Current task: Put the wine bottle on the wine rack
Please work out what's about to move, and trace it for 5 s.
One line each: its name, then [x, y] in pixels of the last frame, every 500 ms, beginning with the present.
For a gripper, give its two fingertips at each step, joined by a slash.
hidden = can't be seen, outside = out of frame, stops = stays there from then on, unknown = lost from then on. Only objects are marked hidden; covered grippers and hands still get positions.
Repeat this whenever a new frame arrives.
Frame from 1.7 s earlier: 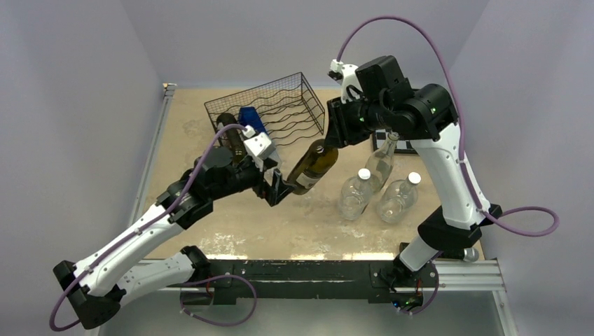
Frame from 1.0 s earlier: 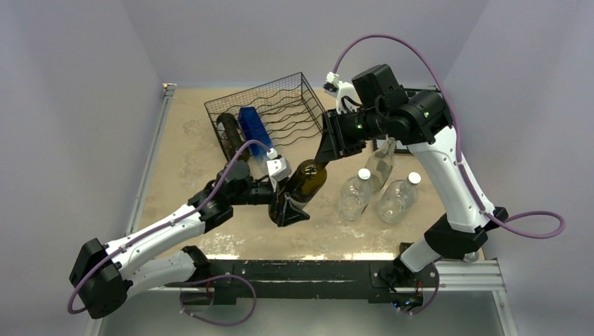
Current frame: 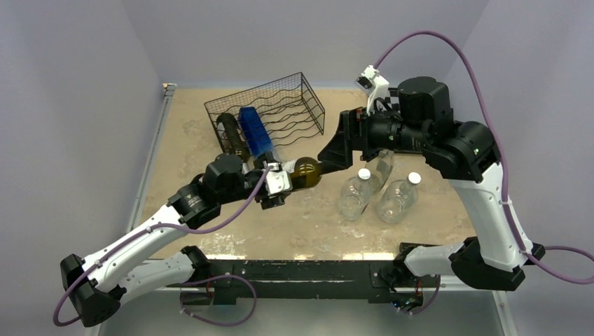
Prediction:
dark wine bottle with white label: [299, 174] [299, 176] [298, 176] [297, 175] [297, 176] [296, 176] [299, 157] [303, 159] [301, 164] [300, 157] [296, 151]
robot's left gripper: [283, 165]/[290, 192] [277, 153]/[278, 179] [280, 152]/[278, 177] [281, 152]/[278, 178] [280, 156]/[277, 181] [278, 156]/[275, 182] [273, 141]/[276, 173] [246, 142]/[267, 168] [236, 146]/[263, 162] [231, 151]/[259, 165] [223, 150]/[253, 160]
robot's right gripper: [319, 155]/[340, 145] [320, 166]/[342, 152] [314, 189]/[331, 175] [316, 200]/[325, 192] [315, 201]/[323, 195] [314, 203]/[320, 199] [320, 191]/[327, 186] [323, 193]/[331, 189] [318, 195]/[325, 191] [315, 187]/[322, 183] [308, 180]/[316, 177]

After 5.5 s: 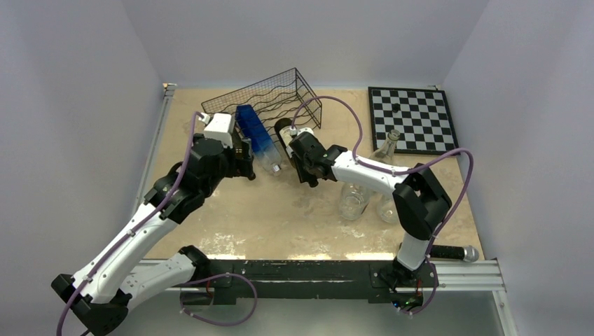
dark wine bottle with white label: [291, 148] [285, 139] [279, 130] [276, 127] [277, 125] stops
robot's right gripper: [303, 176]/[310, 173] [294, 167]/[301, 164] [288, 156]/[295, 154] [283, 154]/[290, 152] [282, 151]/[288, 151] [277, 148]/[294, 147] [279, 141]/[302, 140] [308, 154]/[308, 154] [311, 165]/[311, 165] [305, 155]/[305, 155] [309, 132]/[319, 131]

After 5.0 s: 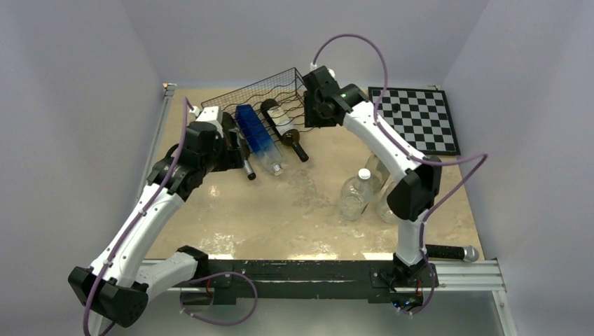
dark wine bottle with white label: [281, 126] [281, 126] [281, 126] [273, 130] [263, 134] stops
black wire wine rack: [264, 111] [264, 111] [263, 112] [255, 114] [243, 119] stops
dark wine bottle with silver neck: [234, 142] [234, 142] [233, 142] [225, 145] [213, 149] stops
blue square bottle: [257, 138] [257, 138] [257, 138] [249, 141] [238, 146] stops
tall clear wine bottle: [380, 164] [380, 164] [380, 164] [380, 164] [380, 164] [380, 164] [378, 163] [369, 156] [347, 157] [324, 179] [311, 190]
robot's left gripper: [217, 157]/[243, 155] [205, 146]/[222, 136] [210, 130]/[213, 128] [201, 131]/[202, 130] [171, 134]/[184, 125] [150, 120]/[176, 103] [127, 121]/[154, 101] [177, 103]/[201, 94] [245, 120]/[261, 129] [298, 160]/[306, 182] [312, 170]/[318, 196]
robot's right gripper: [310, 125]/[321, 124] [343, 119]/[358, 119] [365, 128]/[381, 128] [369, 128]/[386, 128] [376, 129]/[400, 130] [383, 143]/[405, 144] [382, 141]/[391, 141] [377, 135]/[387, 135] [355, 131]/[365, 129] [335, 147]/[343, 144] [321, 158]/[329, 155]

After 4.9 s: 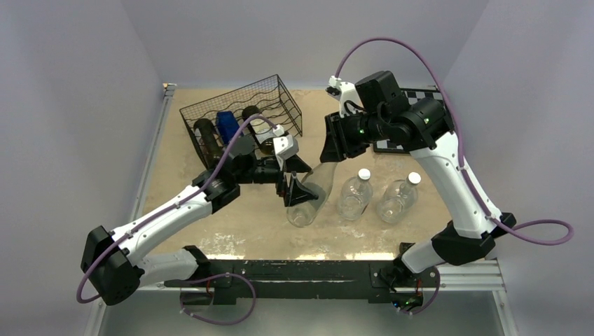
tall clear wine bottle: [313, 190] [304, 187] [303, 183] [294, 169] [295, 163] [289, 154] [287, 153] [288, 155] [296, 144] [317, 145] [307, 150]
robot's left gripper: [311, 170]/[318, 194] [314, 178]/[318, 202] [311, 173]/[316, 198] [296, 153]/[301, 181] [298, 141]/[297, 168] [296, 134]/[294, 160] [294, 134]/[293, 159] [294, 136]/[293, 162] [294, 128]/[295, 155] [275, 120]/[285, 147] [228, 115]/[258, 130]
robot's right gripper: [322, 159]/[330, 155] [314, 155]/[322, 151] [314, 154]/[321, 151] [320, 153]/[338, 140] [316, 163]/[335, 155] [311, 178]/[324, 173] [310, 181]/[322, 176] [312, 182]/[321, 178] [317, 173]/[327, 168] [331, 169]/[341, 165] [320, 171]/[329, 166]

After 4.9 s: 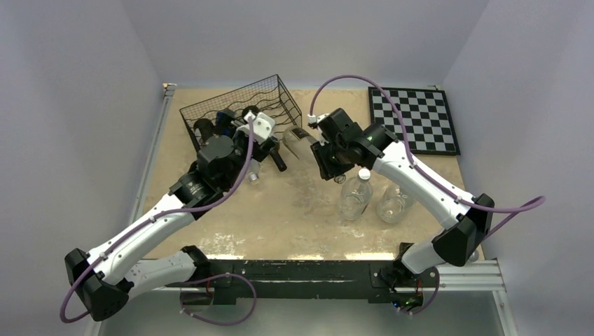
tall clear wine bottle: [308, 150] [304, 148] [298, 146] [294, 142] [288, 134] [283, 124] [281, 120] [278, 116] stops
robot's left gripper: [235, 113]/[264, 131] [185, 128]/[217, 129] [186, 145]/[212, 135] [185, 148]/[209, 135] [188, 152]/[211, 137] [190, 155]/[212, 141] [191, 157]/[213, 143] [191, 154]/[213, 140] [191, 155]/[214, 141] [192, 155]/[214, 141] [194, 150]/[217, 138]
robot's right gripper: [324, 175]/[333, 170] [313, 170]/[322, 165] [311, 168]/[320, 164] [303, 165]/[312, 162] [299, 163]/[307, 161] [291, 159]/[300, 157] [286, 149]/[293, 150] [281, 140]/[287, 142] [278, 138]/[283, 141] [283, 131]/[299, 142] [293, 122]/[314, 130]

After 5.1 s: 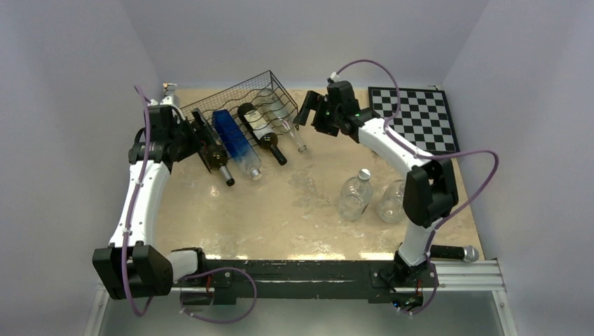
round clear bottle with cap: [355, 196] [355, 196] [355, 196] [355, 196] [351, 196] [320, 194] [301, 188] [300, 191] [305, 197] [310, 203] [309, 206]
robot's left gripper: [195, 149]/[218, 137] [227, 143]/[248, 141] [235, 145]/[254, 146] [241, 147]/[258, 149] [257, 161]/[273, 167] [266, 176]/[281, 184] [272, 183]/[289, 191] [287, 176]/[300, 197] [299, 184]/[305, 208] [307, 187]/[309, 211] [306, 190]/[309, 213]
robot's right gripper: [295, 122]/[316, 129] [337, 128]/[366, 128] [359, 163]/[389, 159] [351, 187]/[371, 179] [356, 185]/[366, 181] [329, 183]/[338, 179] [310, 173]/[319, 170] [306, 176]/[315, 173] [310, 182]/[318, 179] [315, 185]/[323, 182] [312, 187]/[320, 184]

